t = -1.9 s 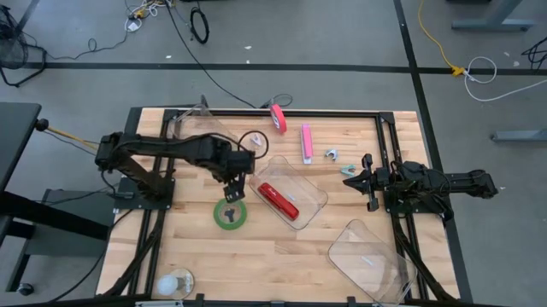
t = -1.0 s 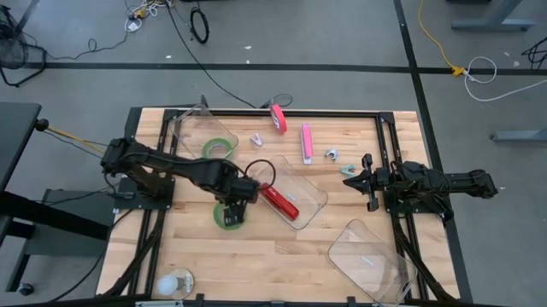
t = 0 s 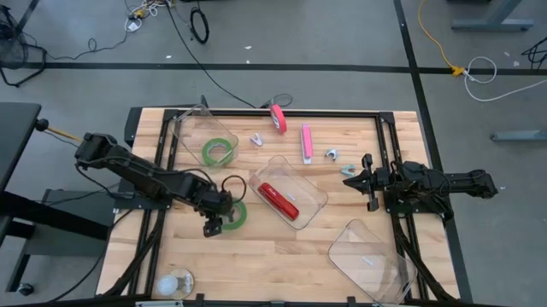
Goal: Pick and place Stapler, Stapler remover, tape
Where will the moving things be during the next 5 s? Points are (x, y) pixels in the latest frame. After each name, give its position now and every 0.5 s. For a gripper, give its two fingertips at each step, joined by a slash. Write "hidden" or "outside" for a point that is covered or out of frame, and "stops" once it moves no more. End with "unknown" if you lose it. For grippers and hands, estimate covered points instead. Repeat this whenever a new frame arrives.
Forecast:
robot's left gripper: (220, 211)/(221, 224) (222, 212)/(222, 226) (222, 211)/(226, 223) (220, 211)/(230, 218) stops

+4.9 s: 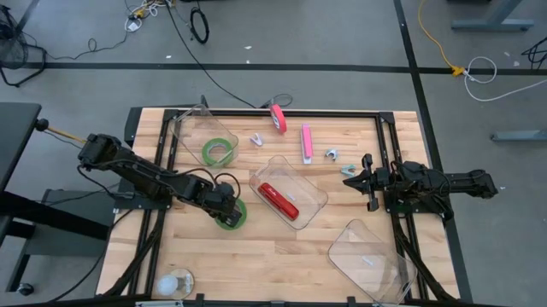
gray staple remover: hidden hidden (246, 195) (261, 181) (267, 180) (273, 179) (279, 177) (286, 174) stops
robot's left gripper: (229, 215)/(229, 215) (228, 212)/(228, 212) (245, 201)/(245, 201) (259, 186)/(259, 186) (272, 182)/(272, 183) (272, 183)/(273, 183) (274, 182)/(274, 183) (283, 178)/(283, 178) stops

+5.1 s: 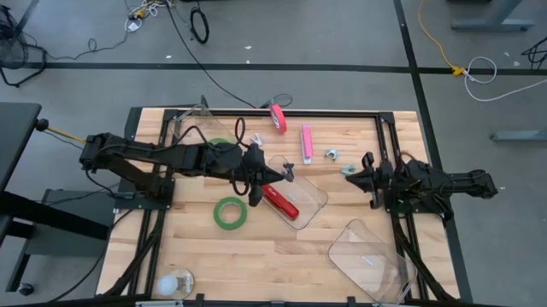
robot's right gripper: (346, 177)/(346, 176) (353, 161)/(353, 160) (341, 154)/(341, 153) (319, 161)/(319, 160) (305, 170)/(304, 159) (297, 171)/(295, 162) (293, 173)/(292, 165) stops

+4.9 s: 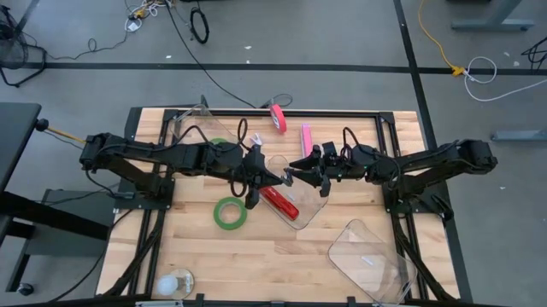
gray staple remover: (288, 177) (288, 177) (287, 177) (287, 177) (288, 179) (295, 186) (311, 190) (325, 203) (339, 224) (350, 248) (357, 258)
robot's left gripper: (282, 182)/(282, 182) (282, 182)/(282, 182) (282, 182)/(282, 182) (282, 182)/(282, 184) (278, 177)/(278, 189) (269, 170)/(269, 181) (268, 169)/(269, 180) stops
robot's right gripper: (291, 173)/(289, 165) (290, 172)/(290, 168) (290, 171)/(290, 171) (290, 171)/(290, 171) (290, 171)/(290, 171) (297, 183)/(297, 183) (313, 184)/(313, 184) (328, 189)/(328, 188) (338, 217)/(338, 217) (346, 246)/(346, 246) (352, 253)/(352, 253)

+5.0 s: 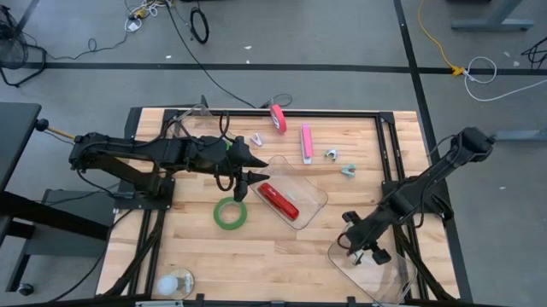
robot's left gripper: (268, 166)/(270, 177) (268, 166)/(270, 177) (268, 166)/(270, 177) (268, 166)/(270, 177) (268, 166)/(270, 177) (268, 166)/(270, 177) (268, 168)/(269, 178) (247, 193)/(247, 203) (236, 210)/(237, 221) (234, 218)/(235, 229) (234, 217)/(236, 227)
robot's right gripper: (352, 253)/(352, 253) (355, 257)/(354, 256) (357, 259)/(351, 250) (348, 241)/(344, 230) (347, 225)/(344, 214) (351, 204)/(351, 193) (350, 197)/(350, 187) (348, 197)/(348, 187) stops

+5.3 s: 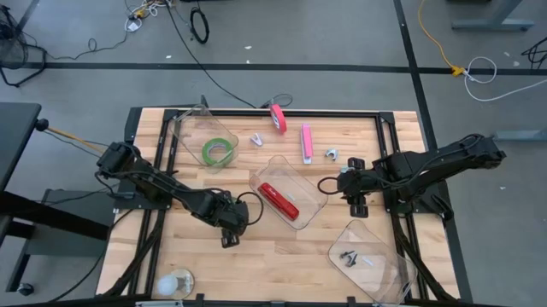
green tape roll: hidden hidden hidden hidden (230, 213) (229, 212) (230, 208) (226, 188) (220, 162) (214, 138) (206, 132)
robot's left gripper: (235, 218)/(237, 227) (232, 217)/(237, 232) (232, 217)/(237, 232) (230, 221)/(234, 232) (231, 222)/(233, 230) (230, 224)/(232, 230) (230, 223)/(231, 229) (233, 209)/(235, 215) (240, 176)/(241, 182) (221, 145)/(224, 150) (213, 137)/(217, 140)

